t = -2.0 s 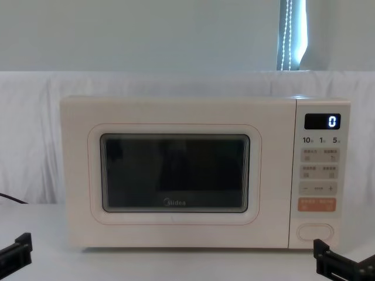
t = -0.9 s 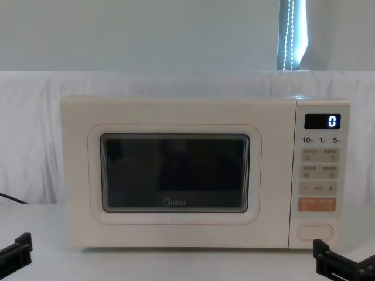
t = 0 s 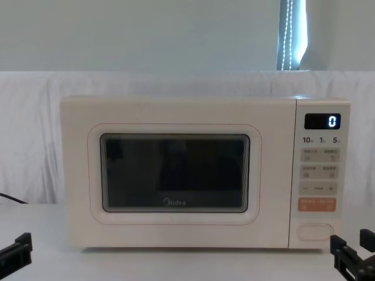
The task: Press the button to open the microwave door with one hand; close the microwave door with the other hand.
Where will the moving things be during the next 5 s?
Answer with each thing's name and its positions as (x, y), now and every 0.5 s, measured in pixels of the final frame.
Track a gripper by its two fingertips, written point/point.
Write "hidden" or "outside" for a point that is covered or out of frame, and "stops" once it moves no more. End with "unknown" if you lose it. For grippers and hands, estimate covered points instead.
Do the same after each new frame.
right gripper: (334, 242)/(364, 236) (347, 241)/(357, 239) (342, 245)/(348, 244) (332, 246)/(338, 245) (321, 242)/(326, 242) (315, 238)/(320, 238) (318, 234)/(323, 233) (321, 235)/(326, 234) (321, 234)/(326, 233) (321, 231)/(325, 230) (321, 226)/(325, 225)

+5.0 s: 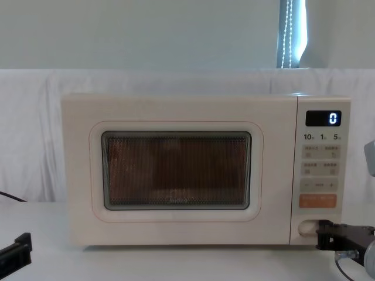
cream microwave door with window: (179, 170) (178, 172) (176, 172) (175, 173) (172, 177) (154, 196) (115, 206) (108, 206) (101, 206) stops
right gripper: (321, 226)/(325, 225) (319, 227)/(324, 227) (317, 228)/(322, 227) (314, 228)/(319, 228) (311, 229)/(316, 228) (308, 231)/(312, 231) (313, 235)/(318, 235) (319, 232)/(324, 232) (324, 229)/(329, 228) (324, 227)/(331, 226) (318, 226)/(335, 225)

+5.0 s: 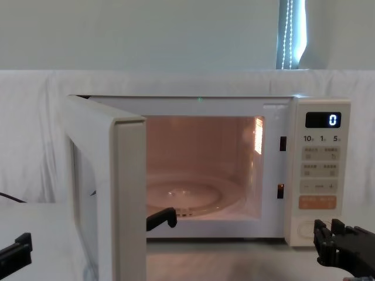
cream microwave door with window: (98, 206) (98, 206) (98, 206) (98, 206) (98, 206) (98, 206) (98, 206) (98, 206) (98, 206) (104, 205) (134, 201)
left gripper: (0, 243)/(27, 239) (0, 243)/(27, 239) (0, 242)/(23, 239) outside outside outside outside (4, 173)/(5, 173) (26, 148)/(31, 148) (69, 136)/(73, 137) (108, 133)/(112, 133)
right gripper: (318, 226)/(335, 225) (305, 227)/(346, 225) (299, 227)/(353, 225) stops

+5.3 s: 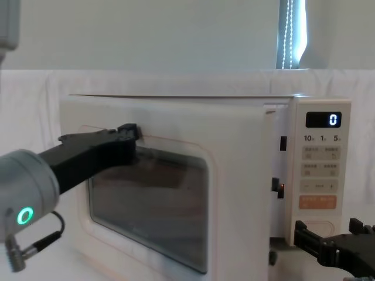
cream microwave door with window: (152, 198) (166, 192) (174, 187) (176, 184) (175, 183) (175, 183) (175, 183) (175, 183) (175, 183) (177, 180) (178, 178)
left gripper: (131, 131)/(136, 131) (148, 129)/(152, 129) (169, 121)/(174, 122) (181, 118)/(186, 119) (177, 117)/(182, 117) (170, 116)/(175, 117) (171, 117)/(176, 118) (173, 118)/(178, 119) (175, 119)/(180, 120) (187, 114)/(192, 115) (191, 112)/(196, 112)
right gripper: (299, 227)/(353, 225) (299, 227)/(353, 225) (300, 227)/(354, 225) (301, 227)/(355, 225) (299, 227)/(353, 225) (299, 227)/(353, 225) (307, 225)/(360, 223) (316, 223)/(367, 222) (325, 221)/(374, 220) stops

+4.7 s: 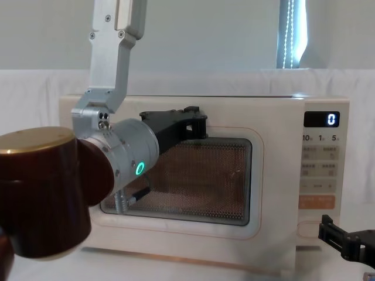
cream microwave door with window: (178, 179) (178, 177) (178, 175) (178, 174) (179, 174) (179, 173) stops
left gripper: (192, 112)/(196, 113) (191, 111)/(196, 112) (189, 113)/(193, 113) (188, 116)/(193, 117) (190, 119)/(194, 120) (190, 120)/(195, 121) (187, 120)/(191, 121) (168, 124)/(172, 124) (125, 159)/(129, 159) (92, 194)/(97, 194) (81, 216)/(87, 216)

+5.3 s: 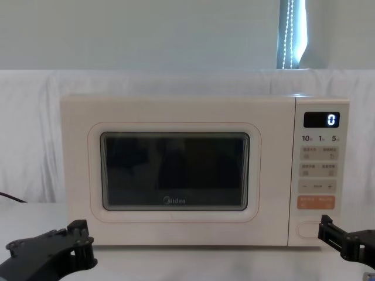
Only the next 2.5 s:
left gripper: (77, 227)/(83, 227) (73, 226)/(93, 225) (63, 226)/(106, 224) (56, 225)/(117, 222) stops

